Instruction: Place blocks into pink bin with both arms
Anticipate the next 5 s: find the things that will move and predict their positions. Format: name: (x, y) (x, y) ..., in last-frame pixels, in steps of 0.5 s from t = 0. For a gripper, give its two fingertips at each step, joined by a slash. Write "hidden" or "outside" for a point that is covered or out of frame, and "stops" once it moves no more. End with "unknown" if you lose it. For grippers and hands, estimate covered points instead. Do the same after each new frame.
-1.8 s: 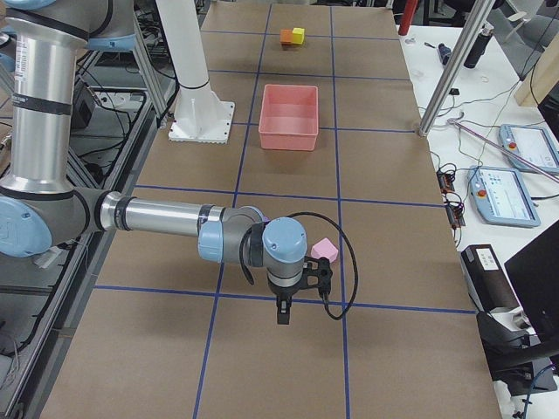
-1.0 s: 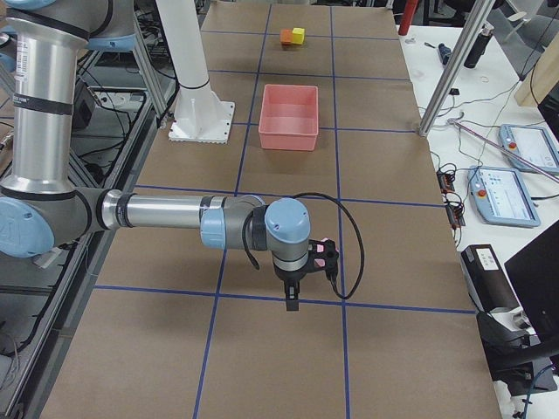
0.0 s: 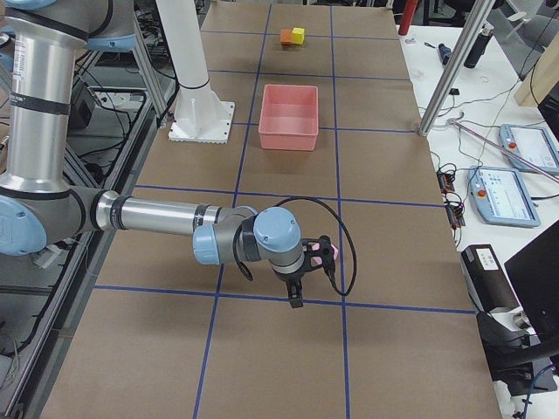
yellow block: (298, 36) (298, 36) (298, 36) (298, 36) (298, 36) (298, 43) (298, 50) (299, 58) (281, 84) (281, 117) (283, 126)
robot's left gripper: (307, 1)/(302, 6) (302, 13)/(298, 20) (301, 24)/(296, 31) (299, 29)/(294, 36) (298, 34)/(295, 39) (303, 28)/(300, 31) (310, 25)/(309, 28) (301, 53)/(300, 56) (280, 82)/(280, 86) (276, 91)/(274, 99) (276, 93)/(274, 101)
robot's right gripper: (294, 267)/(299, 299) (294, 268)/(298, 300) (293, 269)/(297, 301) (292, 270)/(296, 302) (291, 270)/(295, 303) (291, 270)/(295, 303) (292, 270)/(295, 302) (300, 259)/(299, 291) (305, 254)/(305, 284) (312, 241)/(318, 267) (318, 235)/(329, 258)

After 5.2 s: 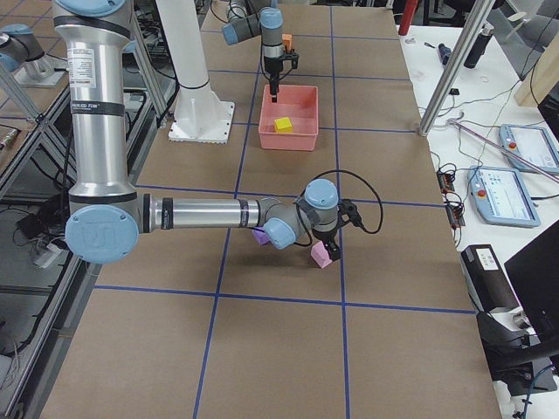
pink block: (323, 254) (323, 254) (326, 246) (323, 223) (316, 186) (310, 149) (299, 122) (288, 101) (285, 102) (281, 103) (279, 103)
robot's left gripper: (276, 93)/(274, 102) (276, 94)/(274, 103) (276, 94)/(274, 103) (281, 83)/(277, 91) (295, 56)/(288, 66) (310, 30)/(302, 38) (316, 15)/(307, 23) (315, 13)/(306, 20) (313, 14)/(304, 20) (308, 14)/(303, 20) (296, 25)/(292, 32)
robot's right gripper: (320, 235)/(332, 257) (317, 239)/(329, 260) (322, 242)/(331, 256) (328, 214)/(333, 229) (321, 178)/(322, 192) (312, 142)/(311, 155) (301, 112)/(298, 123) (291, 96)/(285, 106) (291, 85)/(283, 98) (297, 94)/(291, 108) (305, 105)/(302, 120)

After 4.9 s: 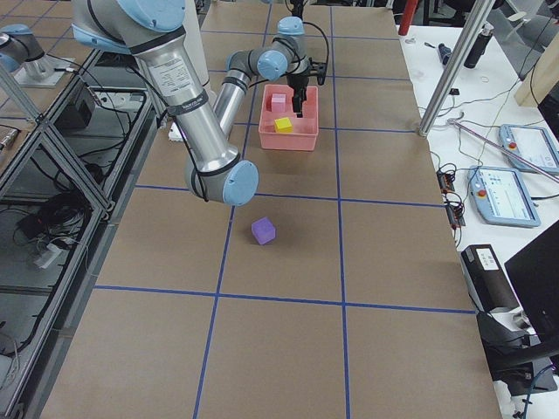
orange block: hidden hidden hidden (285, 42) (287, 41) (289, 55) (291, 78) (293, 101) (295, 113) stops
robot's left gripper: (298, 23)/(294, 29) (290, 31)/(287, 38) (286, 38)/(282, 44) (286, 42)/(283, 47) (286, 41)/(283, 44) (295, 43)/(294, 45) (296, 59)/(296, 61) (292, 77)/(292, 82) stops
robot's right gripper: (304, 102)/(301, 118) (311, 115)/(311, 131) (318, 133)/(321, 151) (316, 154)/(323, 174) (309, 184)/(318, 206) (309, 201)/(315, 225) (310, 199)/(314, 223) (305, 196)/(310, 219) (280, 208)/(287, 230) (268, 212)/(274, 233) (262, 213)/(269, 234)

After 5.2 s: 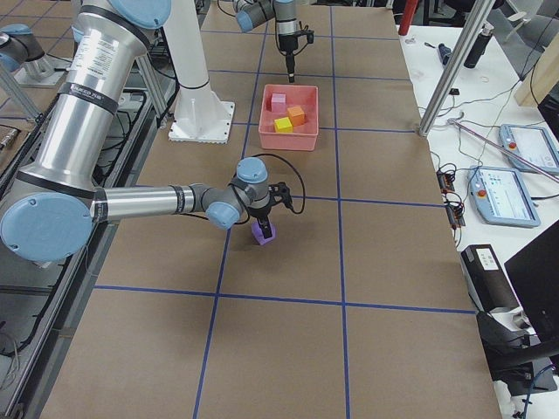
purple block: (263, 230) (263, 230) (266, 224) (275, 203) (286, 168) (297, 134) (300, 130) (300, 133) stops
robot's left gripper: (291, 77)/(291, 83) (291, 76)/(291, 82) (292, 72)/(290, 79) (302, 49)/(296, 57) (320, 19)/(311, 28) outside/(316, 3) outside outside outside stops
robot's right gripper: (260, 216)/(268, 236) (257, 222)/(264, 241) (260, 221)/(265, 234) (273, 196)/(275, 210) (291, 158)/(291, 172) (298, 126)/(296, 137) (295, 106)/(292, 117) (302, 105)/(297, 120) (323, 123)/(323, 140) (341, 165)/(346, 186) (339, 236)/(348, 264)

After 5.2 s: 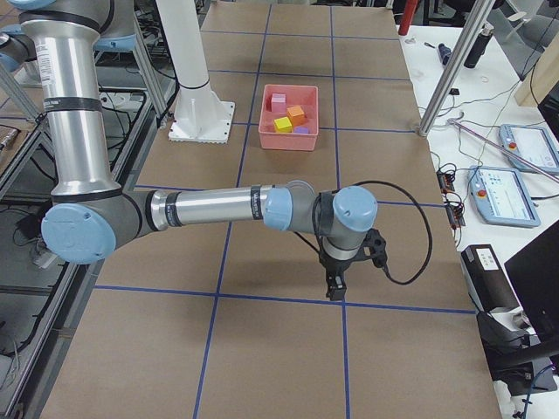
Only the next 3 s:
robot's right gripper: (323, 262)/(330, 294) (294, 297)/(293, 332) (298, 292)/(296, 327) (305, 283)/(304, 316) (307, 279)/(306, 311) stops

